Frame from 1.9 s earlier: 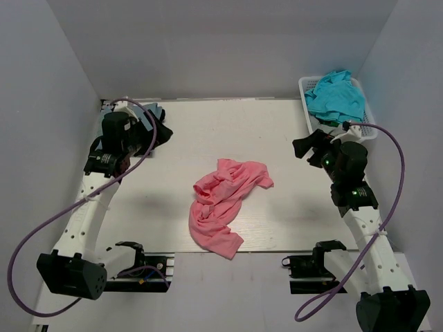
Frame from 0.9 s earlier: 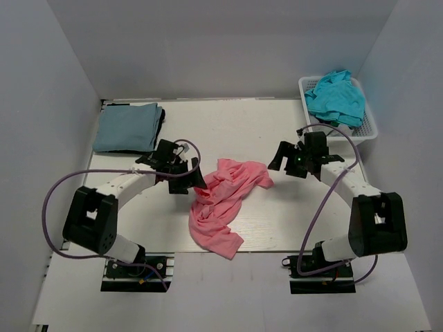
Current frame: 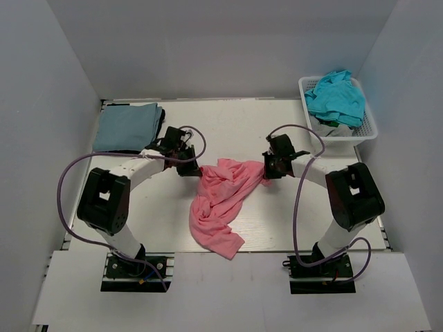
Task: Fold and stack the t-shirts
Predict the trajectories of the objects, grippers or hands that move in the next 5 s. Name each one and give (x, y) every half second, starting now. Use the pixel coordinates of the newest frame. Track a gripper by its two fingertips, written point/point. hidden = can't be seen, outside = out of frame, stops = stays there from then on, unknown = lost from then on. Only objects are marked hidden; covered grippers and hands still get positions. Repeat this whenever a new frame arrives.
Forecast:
pink t-shirt: (224, 201) (233, 154) (232, 156) (233, 165) (228, 182) (227, 178) (227, 175) (227, 175) (227, 174) (228, 172) (231, 168)
robot's left gripper: (202, 174)/(202, 174) (187, 130)/(187, 130) (122, 108)/(122, 108) (102, 111)/(102, 111) (165, 138)/(171, 135) (151, 143)/(170, 133) (177, 206)/(197, 197) (191, 226)/(210, 222) (204, 219)/(204, 219) (203, 202)/(203, 202) (201, 157)/(201, 157)
robot's right gripper: (265, 176)/(265, 176) (294, 127)/(294, 127) (361, 108)/(361, 108) (380, 114)/(380, 114) (294, 149)/(298, 150) (281, 134)/(301, 140) (277, 181)/(297, 188) (279, 195)/(298, 203) (284, 182)/(304, 190) (282, 161)/(297, 165) (299, 151)/(299, 151)

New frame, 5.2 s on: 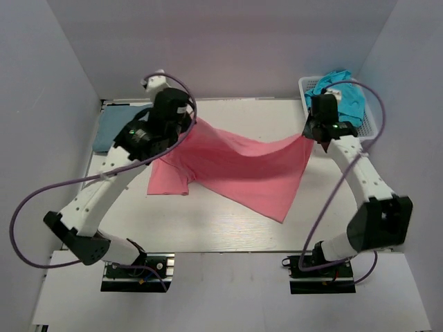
pink t-shirt: (234, 165) (224, 139) (214, 153) (232, 190) (233, 200) (230, 194) (230, 194) (228, 185) (224, 168) (223, 162) (222, 160)
robot's left gripper: (187, 115)/(187, 115) (120, 83)/(120, 83) (33, 88)/(33, 88) (113, 68)/(113, 68) (183, 113)/(185, 113) (168, 132)/(187, 129) (170, 142)/(192, 135) (179, 160)/(199, 154) (173, 130)/(191, 124) (175, 130)/(194, 125) (176, 166)/(196, 160)
robot's right gripper: (311, 132)/(311, 132) (361, 99)/(361, 99) (423, 110)/(423, 110) (374, 118)/(374, 118) (308, 149)/(309, 149) (289, 131)/(309, 134) (283, 159)/(304, 162) (275, 174)/(294, 176) (268, 142)/(286, 142) (274, 144)/(294, 144) (273, 172)/(294, 172)

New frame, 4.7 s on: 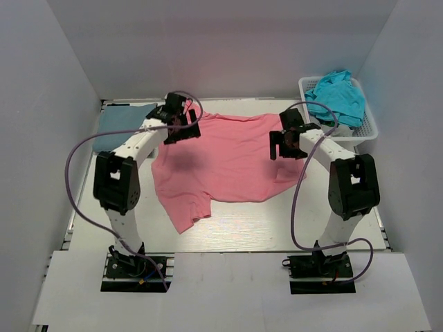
robot's left gripper: (176, 141)/(197, 136) (175, 171)/(195, 165) (172, 174)/(192, 167) (169, 174)/(190, 168) (157, 202)/(178, 194) (165, 236)/(185, 228) (172, 234)/(184, 229) (182, 231)/(182, 231) (176, 227)/(176, 227) (174, 228)/(174, 228) (174, 230)/(174, 230)
robot's right gripper: (275, 159)/(295, 158) (275, 179)/(295, 179) (295, 195)/(317, 200) (296, 191)/(318, 199) (293, 184)/(314, 193) (294, 190)/(315, 199) (291, 195)/(312, 205) (291, 200)/(311, 209) (291, 203)/(312, 212) (290, 200)/(310, 209) (300, 204)/(302, 204)

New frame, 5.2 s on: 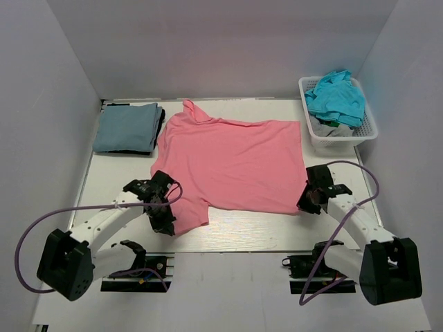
pink t-shirt: (226, 167) (226, 170) (228, 159) (226, 153) (226, 151) (226, 151) (223, 157) (225, 184) stops
robot's left gripper: (174, 234)/(174, 234) (183, 210)/(183, 210) (185, 152)/(185, 152) (177, 139)/(177, 139) (167, 136)/(183, 126) (162, 157)/(180, 146) (163, 177)/(181, 166) (148, 216)/(167, 202) (151, 204)/(164, 184) (155, 216)/(163, 194) (154, 221)/(160, 199)
robot's right gripper: (301, 208)/(301, 208) (297, 206)/(297, 206) (295, 178)/(295, 178) (298, 155)/(298, 155) (291, 145)/(306, 150) (280, 156)/(299, 163) (276, 169)/(295, 175) (283, 201)/(304, 206) (210, 199)/(222, 185) (181, 205)/(188, 190) (181, 205)/(187, 192)

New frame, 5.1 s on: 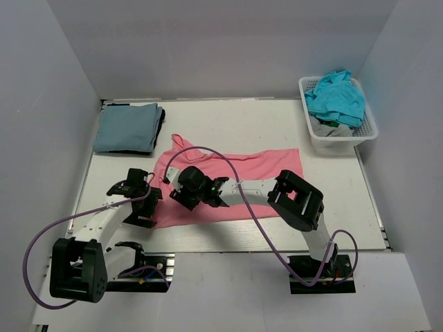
robot's left gripper: (154, 222)/(160, 200) (155, 222)/(160, 200) (155, 222)/(161, 200) (155, 222)/(161, 201) (154, 223)/(161, 202) (151, 164)/(167, 147) (161, 147)/(178, 136) (169, 143)/(185, 133) (175, 140)/(176, 140) stops
robot's right gripper: (182, 202)/(187, 192) (187, 195)/(187, 195) (191, 179)/(191, 179) (202, 177)/(202, 177) (199, 174)/(217, 168) (244, 152)/(265, 154) (262, 153)/(283, 156) (263, 157)/(284, 160) (268, 156)/(289, 160) (278, 141)/(296, 149) (285, 145)/(302, 153)

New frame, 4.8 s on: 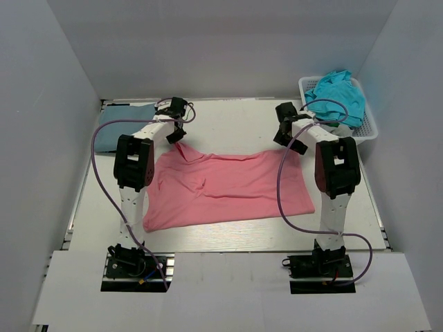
pink t-shirt: (226, 187) (226, 187) (226, 187) (226, 190) (227, 194) (228, 197) (228, 198) (228, 196) (233, 185) (237, 173) (233, 169)
robot's left gripper: (174, 142)/(174, 142) (173, 144)/(173, 144) (173, 146)/(173, 146) (165, 153)/(165, 153) (161, 182)/(161, 182) (161, 204)/(162, 204) (149, 211)/(168, 197) (170, 196)/(187, 183) (194, 146)/(210, 135) (234, 118)/(245, 106) (232, 113)/(243, 102)
robot's right gripper: (284, 145)/(301, 153) (284, 146)/(299, 154) (292, 148)/(292, 148) (299, 153)/(299, 153) (300, 158)/(300, 158) (301, 171)/(305, 172) (300, 169)/(319, 180) (268, 172)/(287, 179) (258, 207)/(277, 210) (232, 238)/(245, 230) (217, 233)/(229, 223)

